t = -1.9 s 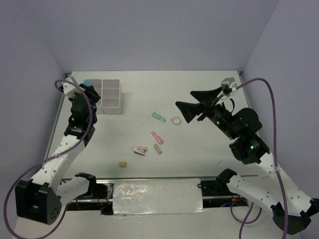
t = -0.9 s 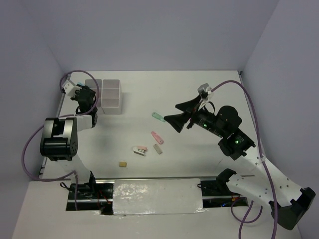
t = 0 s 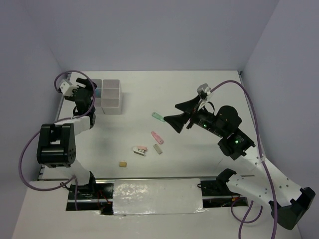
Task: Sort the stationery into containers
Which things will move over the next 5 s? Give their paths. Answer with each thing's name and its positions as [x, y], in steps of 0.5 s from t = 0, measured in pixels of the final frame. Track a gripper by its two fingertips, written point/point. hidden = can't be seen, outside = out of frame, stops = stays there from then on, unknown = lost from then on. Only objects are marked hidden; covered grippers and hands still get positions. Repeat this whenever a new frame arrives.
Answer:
green highlighter: [159, 117] [159, 117] [159, 117] [159, 117] [159, 117] hidden [157, 119] [142, 120] [127, 123] hidden [98, 108]
robot's left gripper: [79, 89]/[87, 78] [83, 90]/[94, 78] [87, 117]/[103, 111] [85, 121]/[102, 117] [84, 121]/[102, 118] [85, 121]/[102, 118] [85, 121]/[102, 118] [107, 119]/[118, 116] [116, 114]/[122, 109] [119, 113]/[120, 112] [102, 106]/[103, 105]
robot's right gripper: [164, 116]/[174, 105] [157, 117]/[169, 110] [163, 114]/[169, 112] [161, 116]/[170, 111] [158, 114]/[164, 109] [159, 121]/[163, 117] [158, 121]/[161, 119] [147, 120]/[150, 118] [128, 126]/[130, 123] [119, 121]/[122, 118] [137, 121]/[151, 112]

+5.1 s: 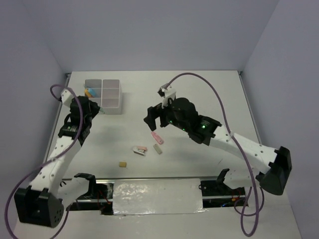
pink highlighter: [157, 137] [157, 137] [157, 137] [157, 137] [157, 137] [157, 137] [157, 137] [147, 128] [138, 120] [134, 118] [107, 101]
robot's left gripper: [93, 105]/[94, 103] [81, 97]/[82, 96] [81, 100]/[83, 96] [80, 106]/[86, 95] [81, 102]/[92, 89] [91, 116]/[104, 107] [94, 116]/[108, 109] [118, 117]/[128, 112] [134, 114]/[137, 113] [136, 114]/[137, 113] [102, 96]/[103, 94]
robot's right gripper: [144, 119]/[159, 110] [153, 127]/[167, 117] [150, 131]/[163, 121] [148, 131]/[160, 120] [152, 142]/[161, 135] [154, 142]/[161, 137] [156, 140]/[159, 137] [147, 127]/[151, 125] [137, 125]/[140, 122] [134, 123]/[140, 118] [150, 118]/[165, 111]

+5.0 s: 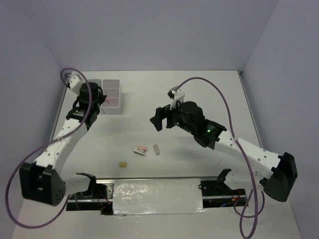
grey eraser: [157, 149] [157, 149] [157, 149] [157, 149] [157, 149] hidden [147, 135] [144, 128] [140, 122] hidden hidden
robot's left gripper: [99, 94]/[100, 93] [85, 95]/[86, 93] [80, 106]/[85, 97] [79, 99]/[88, 85] [89, 109]/[103, 100] [92, 117]/[109, 113] [117, 119]/[128, 116] [139, 122]/[144, 120] [143, 121]/[144, 121] [116, 92]/[118, 91] [102, 78]/[103, 77]
robot's right gripper: [151, 119]/[166, 111] [154, 125]/[168, 117] [153, 127]/[167, 118] [149, 133]/[163, 124] [151, 146]/[158, 141] [155, 152]/[159, 150] [150, 143]/[152, 141] [143, 130]/[146, 128] [137, 132]/[149, 124] [153, 127]/[168, 120] [159, 131]/[175, 124]

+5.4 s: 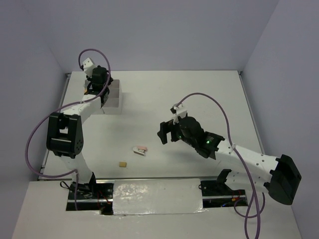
small yellow eraser: [123, 164] [123, 164] [123, 164] hidden hidden hidden [135, 121] [132, 115] [128, 102] hidden hidden
robot's left gripper: [101, 79]/[106, 74] [97, 85]/[109, 75] [78, 104]/[92, 92] [74, 117]/[91, 107] [81, 119]/[97, 110] [119, 120]/[127, 113] [130, 120]/[134, 117] [134, 119]/[135, 118] [125, 100]/[127, 99] [102, 79]/[104, 78] [104, 80]/[107, 78]
robot's right gripper: [158, 133]/[173, 126] [150, 140]/[163, 130] [122, 165]/[126, 154] [124, 169]/[126, 161] [127, 164]/[127, 163] [130, 132]/[132, 130] [134, 124]/[136, 122] [134, 122]/[136, 120] [143, 125]/[159, 116] [158, 126]/[173, 118] [156, 129]/[171, 121]

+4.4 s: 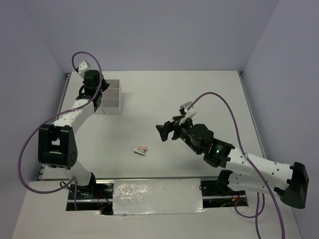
pink and white mini stapler: [140, 150] [140, 150] [140, 150] [140, 150] hidden hidden hidden hidden hidden [141, 127] [142, 122]
robot's left gripper: [103, 82]/[104, 80] [104, 79]/[106, 78] [102, 81]/[110, 75] [99, 86]/[111, 77] [95, 110]/[110, 104] [98, 114]/[112, 108] [99, 114]/[113, 108] [99, 114]/[113, 108] [105, 115]/[118, 110] [133, 120]/[140, 117] [139, 122]/[143, 121]
robot's right gripper: [157, 125]/[172, 117] [156, 129]/[172, 121] [155, 130]/[170, 122] [138, 148]/[148, 136] [135, 155]/[140, 144] [137, 153]/[141, 145] [138, 154]/[143, 145] [141, 155]/[145, 147] [147, 152]/[150, 147] [142, 131]/[146, 127] [143, 127]/[148, 123]

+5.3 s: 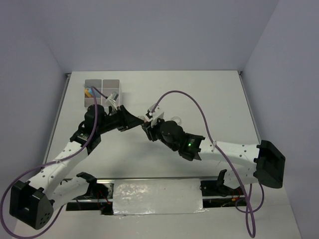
pink and white mini stapler: [143, 121] [129, 110] [121, 104] hidden [112, 95] hidden hidden hidden [111, 97] stops
clear tape roll: [176, 121] hidden hidden [176, 121] [176, 121] hidden [176, 121] [176, 121] [174, 120] [165, 120] [152, 121]
robot's left gripper: [140, 122]/[143, 121] [134, 114]/[138, 113] [107, 94]/[111, 89] [103, 94]/[105, 89] [104, 95]/[107, 90] [104, 99]/[110, 87] [100, 93]/[109, 79] [99, 114]/[114, 106] [101, 121]/[116, 115] [133, 125]/[144, 121] [143, 120]/[149, 117]
robot's right gripper: [142, 127]/[147, 123] [142, 131]/[157, 120] [157, 126]/[173, 118] [159, 129]/[174, 120] [158, 132]/[172, 122] [156, 133]/[171, 123] [170, 119]/[181, 119] [175, 118]/[183, 119] [180, 121]/[181, 121] [165, 119]/[165, 119] [154, 118]/[154, 118]

